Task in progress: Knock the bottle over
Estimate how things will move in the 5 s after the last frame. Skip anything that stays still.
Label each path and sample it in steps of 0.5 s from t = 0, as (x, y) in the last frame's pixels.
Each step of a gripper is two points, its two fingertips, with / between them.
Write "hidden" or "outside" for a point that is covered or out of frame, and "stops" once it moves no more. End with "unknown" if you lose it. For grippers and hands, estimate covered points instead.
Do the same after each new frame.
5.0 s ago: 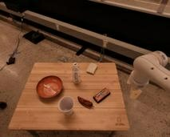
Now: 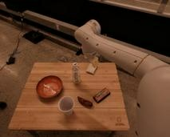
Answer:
robot's right gripper: (93, 67)/(83, 58) (91, 65)/(81, 56) (90, 64)/(79, 56) (89, 63)/(78, 55) (88, 62)/(77, 54) (87, 61)/(76, 54) (86, 62)/(75, 54) (85, 62)/(74, 55) (83, 63)/(72, 56) (82, 64)/(71, 57) (81, 64)/(70, 58)

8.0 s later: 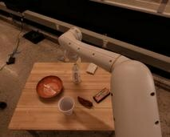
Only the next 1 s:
clear plastic bottle: (76, 74) (73, 73) (70, 73)
robot's right gripper: (78, 67)/(66, 61) (71, 67)/(59, 61) (64, 66)/(51, 60)

